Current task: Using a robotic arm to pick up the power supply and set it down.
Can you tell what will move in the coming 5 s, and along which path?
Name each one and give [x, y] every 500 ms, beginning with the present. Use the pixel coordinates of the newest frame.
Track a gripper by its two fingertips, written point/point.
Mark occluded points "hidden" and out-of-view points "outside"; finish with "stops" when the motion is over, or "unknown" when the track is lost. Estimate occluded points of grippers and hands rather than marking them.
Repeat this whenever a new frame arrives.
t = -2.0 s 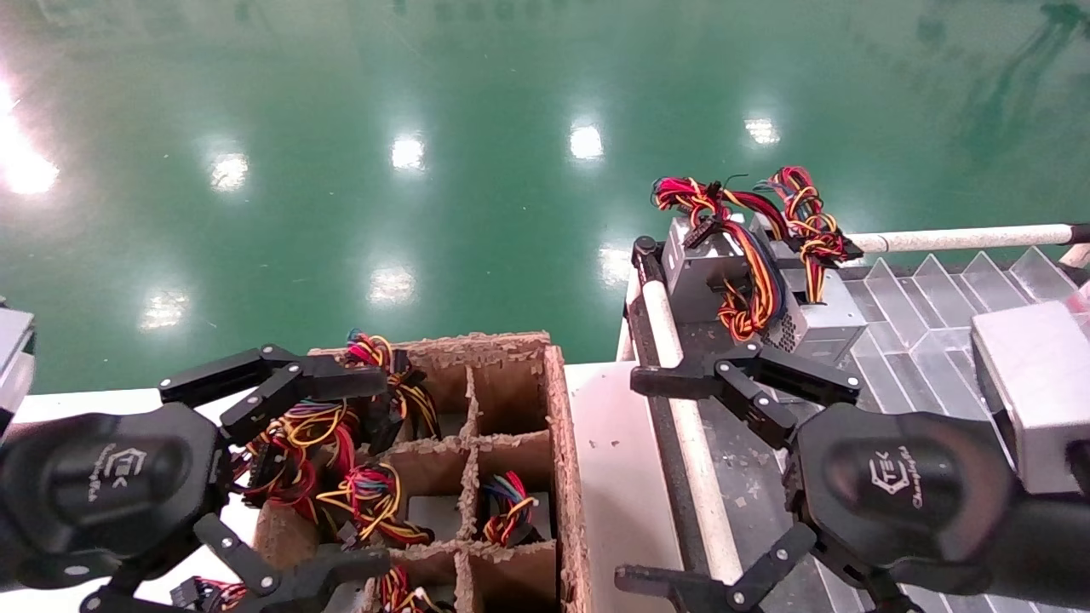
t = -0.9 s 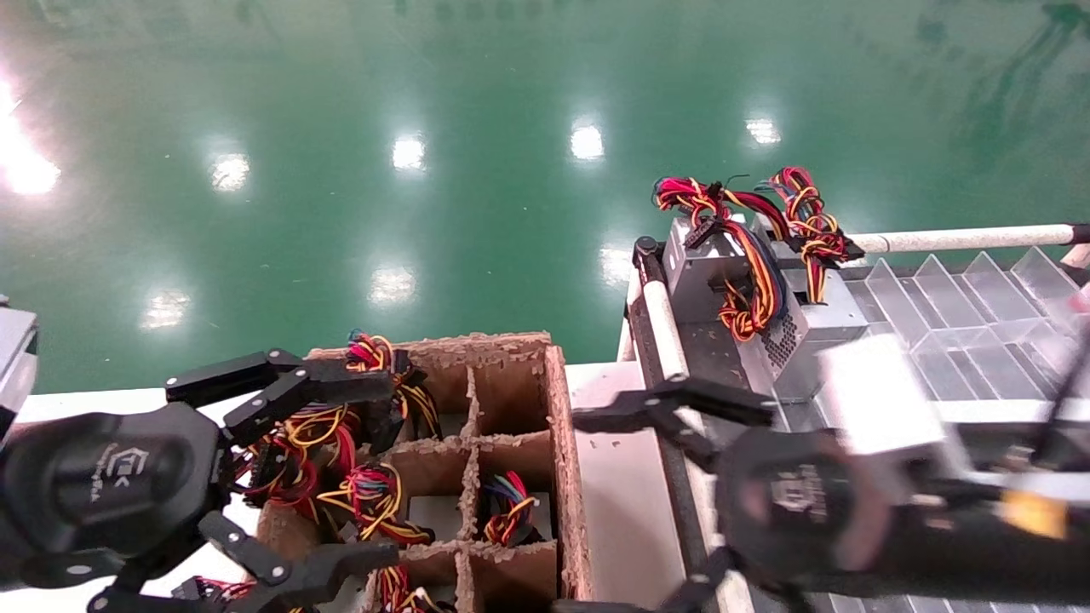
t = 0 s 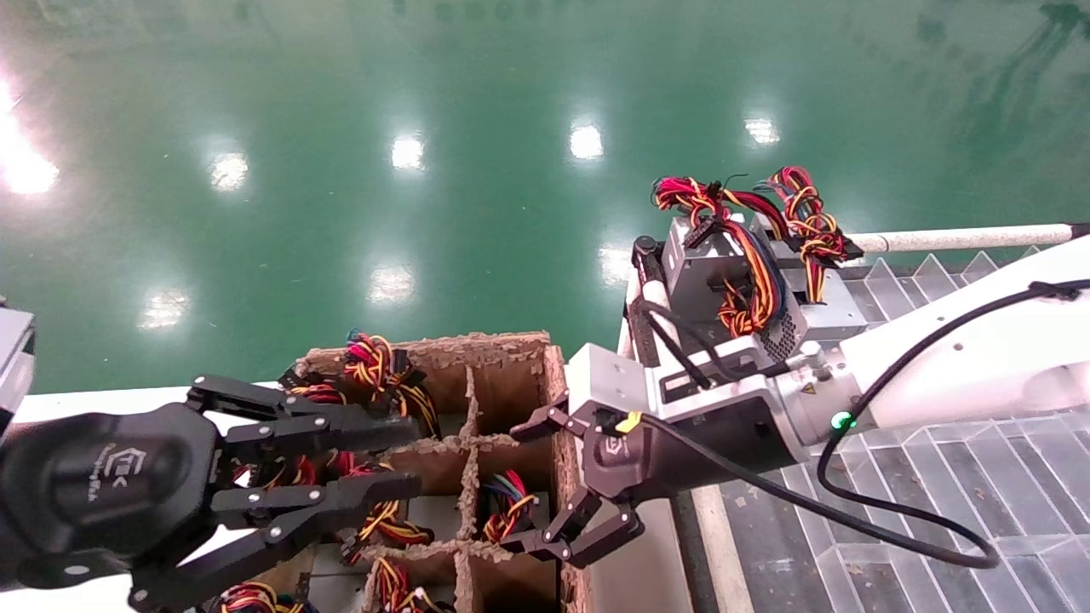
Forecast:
grey power supply with coloured cables: [511, 521] [511, 521] [511, 521] [512, 523] [515, 519] [520, 475] [528, 398] [595, 357] [700, 344] [805, 331] [836, 429]
robot's left gripper: [417, 493]/[414, 428] [420, 466]/[419, 451] stops
robot's right gripper: [531, 560]/[535, 469] [527, 555]/[528, 485] [524, 538]/[525, 507] [527, 527]/[527, 513] [511, 489]/[510, 476] [499, 380]/[498, 367] [514, 249]/[514, 236] [603, 111]/[605, 96] [758, 117]/[761, 104] [897, 155]/[901, 144] [966, 265]/[969, 253]

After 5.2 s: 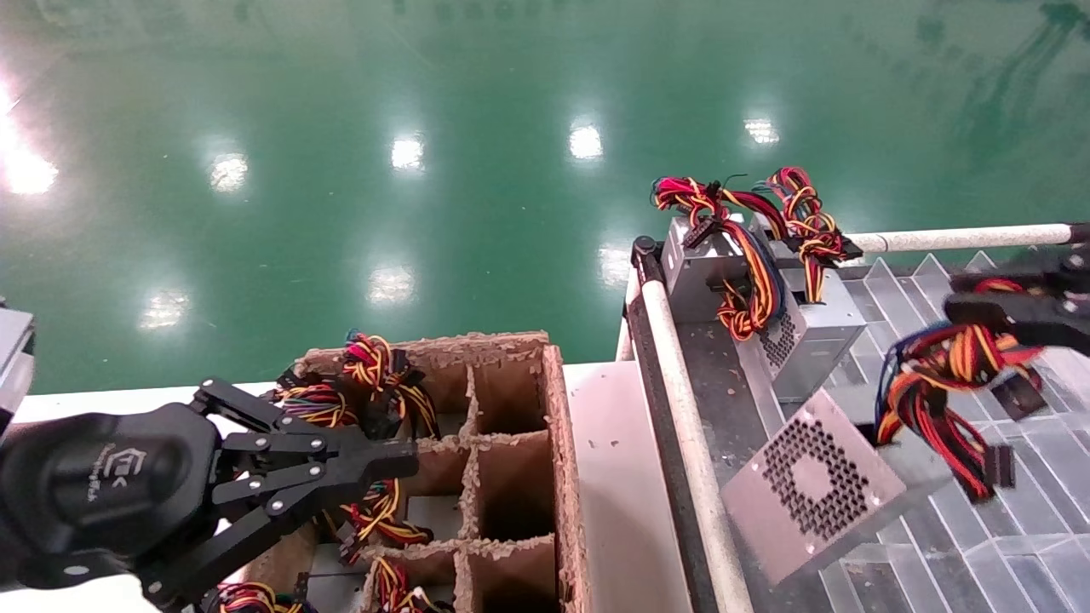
grey power supply with coloured cables: [841, 479] [906, 482] [899, 472] [913, 456] [898, 433] [876, 434] [867, 443] [868, 448] [868, 453] stops
robot's right gripper: [988, 306]/[990, 295] [1022, 348]/[1024, 337] [1033, 331]/[1036, 321] [1046, 303]/[1050, 294] [1038, 263]/[1044, 255] [965, 290]/[969, 282] [919, 333]/[923, 326] [926, 342]/[931, 336] [934, 326]/[943, 312] [966, 275]/[1000, 233] [954, 233]/[1011, 156]

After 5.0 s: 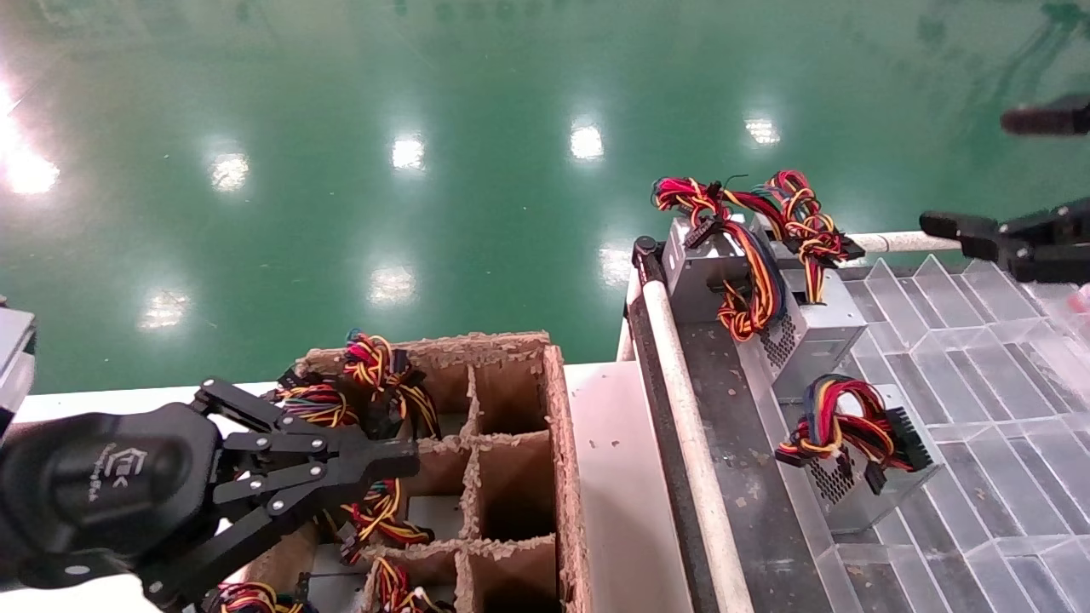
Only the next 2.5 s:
robot's left gripper: [420, 463]/[420, 454] [420, 463]/[420, 454] [420, 465]/[419, 453] [418, 486]/[416, 434] [406, 528]/[402, 403] [390, 557]/[387, 386]
robot's right gripper: [954, 233]/[1011, 156] [877, 272]/[924, 183] [782, 351]/[812, 255] [713, 436]/[731, 325] [670, 533]/[677, 395] [660, 598]/[661, 435]

